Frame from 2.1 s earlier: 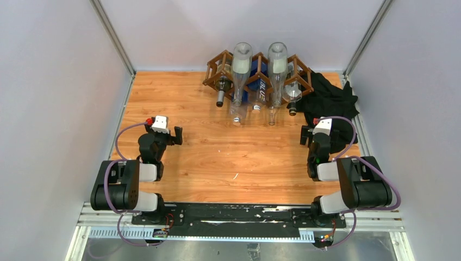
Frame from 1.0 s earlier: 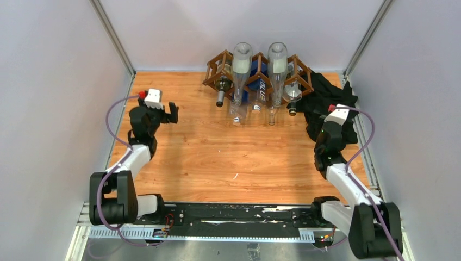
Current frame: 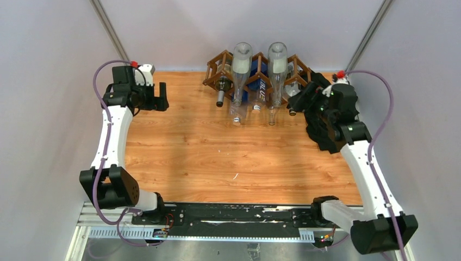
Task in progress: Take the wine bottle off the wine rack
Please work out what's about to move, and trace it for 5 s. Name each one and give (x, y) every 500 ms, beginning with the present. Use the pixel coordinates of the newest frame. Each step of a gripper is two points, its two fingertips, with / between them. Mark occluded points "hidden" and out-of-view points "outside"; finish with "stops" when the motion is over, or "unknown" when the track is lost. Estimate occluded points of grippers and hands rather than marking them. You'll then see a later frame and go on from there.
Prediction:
clear glass bottle A: (241, 71) (241, 71) (241, 71) (241, 71) (241, 71) (245, 81) (242, 88) (220, 106) (196, 128) (183, 138) (173, 140)
robot's left gripper: (148, 103)/(168, 104) (151, 107)/(171, 108) (153, 106)/(173, 109) (154, 108)/(173, 110) (156, 107)/(175, 110) (166, 107)/(183, 116) (169, 105)/(184, 122) (176, 110)/(184, 136) (181, 122)/(181, 144) (185, 128)/(181, 148) (186, 133)/(183, 150)
robot's right gripper: (290, 99)/(307, 108) (240, 91)/(261, 93) (231, 92)/(250, 92) (233, 94)/(244, 95) (235, 95)/(244, 95) (240, 106)/(249, 107) (240, 116)/(248, 116) (222, 134)/(229, 133) (207, 156)/(214, 152) (199, 166)/(206, 161) (190, 167)/(196, 162)

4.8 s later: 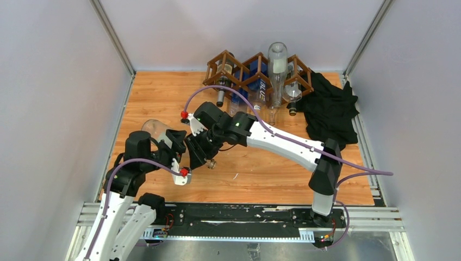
clear glass bottle A: (173, 141) (174, 139) (178, 134) (179, 134) (178, 133) (182, 132) (186, 140) (187, 149) (192, 152) (202, 161) (197, 159)
robot's left gripper: (187, 132)/(183, 151) (187, 131)/(185, 149) (188, 125)/(189, 143) (189, 126)/(190, 142) (185, 123)/(189, 140) (181, 115)/(194, 135) (190, 132)/(201, 149) (192, 137)/(202, 154) (196, 136)/(207, 150) (198, 127)/(209, 141) (202, 134)/(208, 141)
robot's right gripper: (191, 168)/(197, 163) (191, 167)/(198, 162) (189, 158)/(198, 149) (191, 156)/(205, 142) (204, 132)/(221, 119) (210, 124)/(227, 110) (193, 125)/(208, 111) (184, 117)/(189, 113) (183, 115)/(189, 110) (188, 130)/(193, 125) (185, 131)/(190, 126)

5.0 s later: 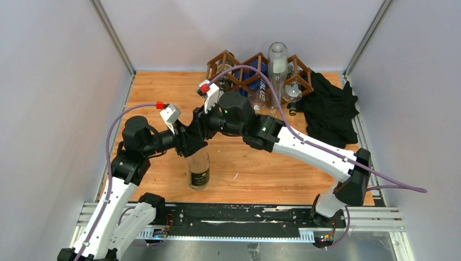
clear glass bottle A: (197, 159) (198, 154) (189, 126) (180, 98) (187, 78) (193, 74) stops
robot's left gripper: (202, 134)/(208, 141) (201, 134)/(206, 139) (184, 97)/(191, 101) (178, 77)/(185, 80) (185, 59)/(192, 61) (190, 55)/(196, 56) (186, 45)/(203, 53) (176, 44)/(194, 55) (166, 62)/(185, 74) (167, 89)/(185, 100) (174, 96)/(188, 116)
robot's right gripper: (185, 131)/(190, 126) (183, 124)/(199, 110) (206, 113)/(224, 102) (245, 90)/(266, 88) (263, 85)/(283, 88) (271, 82)/(291, 87) (273, 85)/(292, 91) (268, 87)/(285, 93) (269, 94)/(277, 98) (271, 98)/(278, 101) (275, 101)/(281, 105)

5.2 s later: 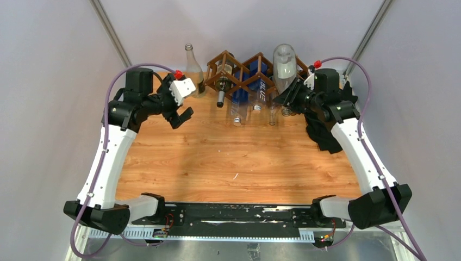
clear glass bottle B: (285, 75) (233, 91) (213, 107) (194, 114) (191, 119) (198, 128) (193, 132) (187, 120) (174, 95) (171, 83) (172, 79)
robot's left gripper: (180, 94)/(192, 116) (195, 98)/(201, 123) (211, 110)/(210, 132) (212, 116)/(210, 134) (210, 121)/(209, 134) (210, 129)/(209, 141) (204, 113)/(210, 126) (184, 103)/(194, 108) (168, 74)/(178, 77) (167, 64)/(176, 66) (167, 63)/(176, 64)
robot's right gripper: (273, 100)/(280, 104) (237, 120)/(243, 120) (220, 135)/(227, 134) (206, 144)/(213, 143) (203, 142)/(212, 139) (207, 131)/(216, 127) (223, 118)/(237, 114) (228, 119)/(243, 114) (232, 114)/(247, 111) (238, 110)/(253, 108) (236, 111)/(254, 110)

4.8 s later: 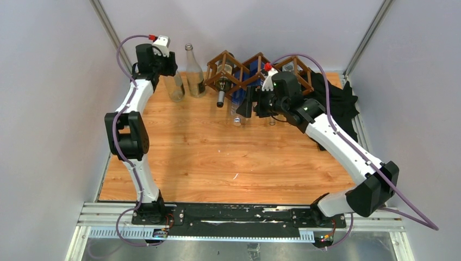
dark green wine bottle: (225, 78) (225, 78) (225, 78) (225, 78) (225, 79) (225, 84) (225, 90) (230, 102) (234, 113) (236, 117) (211, 122)
robot's left gripper: (167, 63)/(177, 65) (163, 60)/(178, 63) (151, 55)/(172, 59) (151, 81)/(171, 87) (152, 90)/(172, 95) (156, 95)/(176, 101) (168, 103)/(185, 110) (181, 110)/(195, 123) (182, 110)/(192, 129) (191, 111)/(197, 134) (199, 122)/(200, 146)
robot's right gripper: (237, 111)/(253, 109) (233, 109)/(251, 109) (222, 96)/(240, 99) (217, 92)/(234, 96) (215, 95)/(227, 99) (220, 98)/(225, 100) (221, 108)/(226, 109) (228, 126)/(233, 128) (233, 133)/(239, 134) (237, 138)/(243, 139) (218, 142)/(223, 142)

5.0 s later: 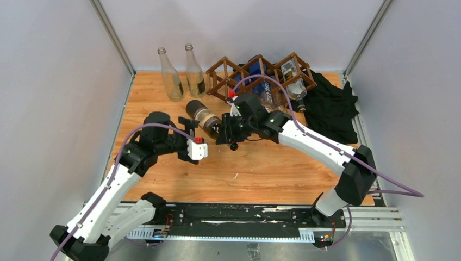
dark green wine bottle: (209, 123) (194, 129) (190, 132) (188, 136) (191, 125) (198, 117) (206, 118) (208, 122) (207, 128) (197, 121) (183, 106)
robot's left gripper: (199, 122)/(200, 147) (200, 124)/(199, 146) (201, 125)/(201, 143) (198, 125)/(202, 143) (190, 106)/(204, 119) (198, 107)/(210, 114) (208, 107)/(215, 114) (201, 97)/(211, 105) (200, 92)/(206, 95) (198, 92)/(201, 93) (175, 75)/(180, 77)
robot's right gripper: (217, 142)/(222, 142) (206, 149)/(211, 147) (204, 151)/(209, 149) (202, 139)/(216, 133) (220, 130)/(236, 125) (206, 136)/(221, 126) (196, 138)/(208, 128) (197, 142)/(208, 132) (200, 151)/(211, 140) (199, 149)/(213, 137) (207, 141)/(224, 131)

